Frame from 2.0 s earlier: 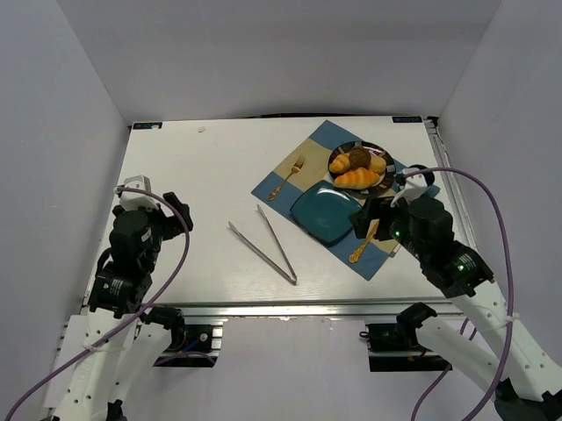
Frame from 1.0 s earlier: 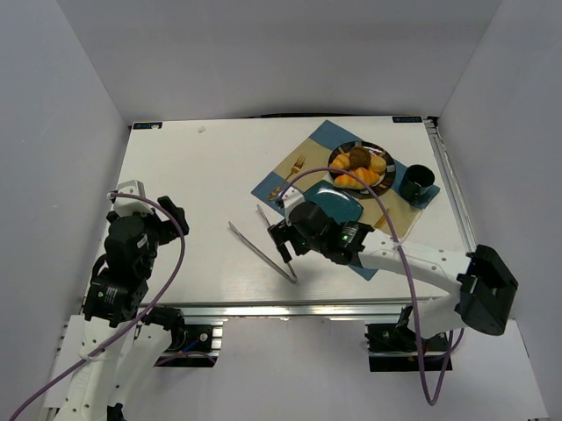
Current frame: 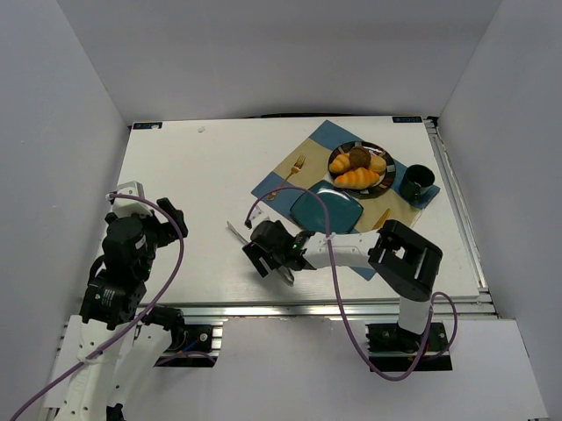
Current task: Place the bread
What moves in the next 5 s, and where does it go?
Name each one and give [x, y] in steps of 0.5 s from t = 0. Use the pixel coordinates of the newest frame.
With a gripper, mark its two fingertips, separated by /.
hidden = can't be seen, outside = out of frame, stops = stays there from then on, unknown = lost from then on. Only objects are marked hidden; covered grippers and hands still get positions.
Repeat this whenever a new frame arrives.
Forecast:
metal tongs: [266, 248] [265, 248] [270, 236] [274, 223] [278, 209] [281, 201] [331, 177] [350, 171] [353, 170] stops
robot's left gripper: [146, 218]/[180, 210] [145, 218]/[179, 209] [145, 217]/[179, 209] [146, 215]/[180, 207] [153, 212]/[186, 205] [152, 212]/[186, 205] [155, 210]/[188, 204] [160, 206]/[192, 200] stops
robot's right gripper: [260, 265]/[280, 248] [261, 261]/[280, 249] [265, 242]/[283, 233] [272, 233]/[291, 225] [273, 225]/[293, 218] [273, 212]/[293, 208] [326, 182]/[346, 184] [342, 176]/[361, 179] [345, 174]/[364, 177] [348, 174]/[362, 176] [351, 176]/[361, 177]

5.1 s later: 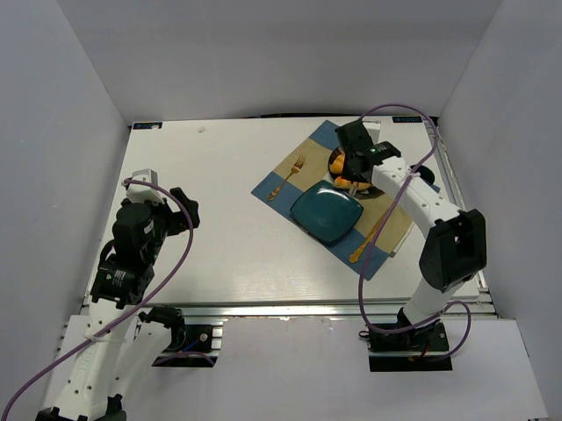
metal tongs: [356, 170] [362, 171] [352, 186] [334, 218] [338, 234] [336, 236] [334, 239] [326, 242] [288, 251] [280, 258] [278, 261]
dark brown croissant: hidden hidden hidden [325, 197] [331, 213] stops
robot's right gripper: [352, 175]/[361, 177] [359, 174]/[369, 175] [346, 191]/[357, 190] [336, 232]/[346, 230] [340, 242]/[350, 240] [334, 245]/[350, 241] [332, 247]/[349, 243] [318, 248]/[333, 242] [286, 261]/[297, 251] [279, 269]/[289, 258] [277, 269]/[297, 250]

